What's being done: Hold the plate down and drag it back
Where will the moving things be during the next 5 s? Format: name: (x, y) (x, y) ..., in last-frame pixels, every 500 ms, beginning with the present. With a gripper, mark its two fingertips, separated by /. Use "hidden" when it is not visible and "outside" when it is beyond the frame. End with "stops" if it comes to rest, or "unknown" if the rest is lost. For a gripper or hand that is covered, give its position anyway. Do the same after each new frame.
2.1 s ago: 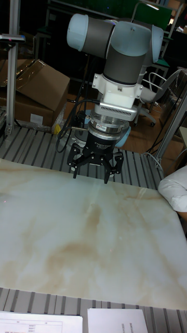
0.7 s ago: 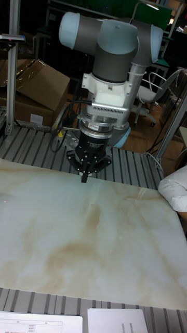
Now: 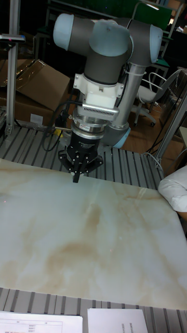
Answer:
black two-finger gripper: (74, 182)/(77, 183) (59, 190)/(61, 190) (45, 198)/(48, 198) (29, 205)/(41, 207) (13, 210)/(33, 213) (2, 203)/(21, 207) (0, 204)/(16, 208) (0, 205)/(11, 209) (0, 206)/(8, 210) (0, 207)/(8, 211) (0, 208)/(8, 212)

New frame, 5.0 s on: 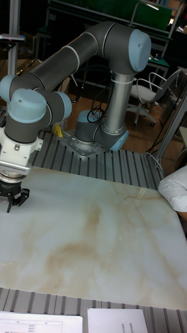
black two-finger gripper: (0, 208)/(8, 212) (0, 208)/(5, 211) (0, 208)/(2, 210) (0, 208)/(0, 210) (0, 209)/(0, 211) (0, 209)/(0, 211) (0, 211)/(0, 212) (0, 211)/(0, 212) (0, 210)/(0, 212) (0, 211)/(0, 212) (0, 212)/(0, 213)

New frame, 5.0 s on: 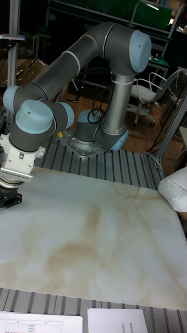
small round metal plate: hidden hidden hidden (9, 216) (16, 217) (25, 219) (38, 221) (47, 222) (57, 224) (67, 224) (81, 225)
black two-finger gripper: (0, 212)/(0, 213) (5, 213)/(6, 214) (11, 215)/(13, 215) (18, 216)/(20, 216) (24, 216)/(27, 217) (32, 217)/(35, 217) (45, 219)/(47, 219) (54, 220)/(56, 220) (64, 221)/(66, 221) (74, 222)/(76, 222) (86, 222)/(89, 222)

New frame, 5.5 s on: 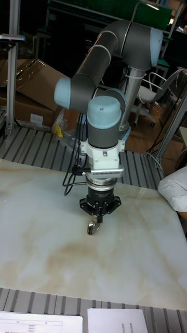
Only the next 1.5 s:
small round metal plate: (94, 226) (96, 228) (99, 230) (102, 231)
black two-finger gripper: (99, 222)/(101, 222) (100, 222)/(104, 222) (101, 221)/(108, 221) (102, 221)/(112, 221)

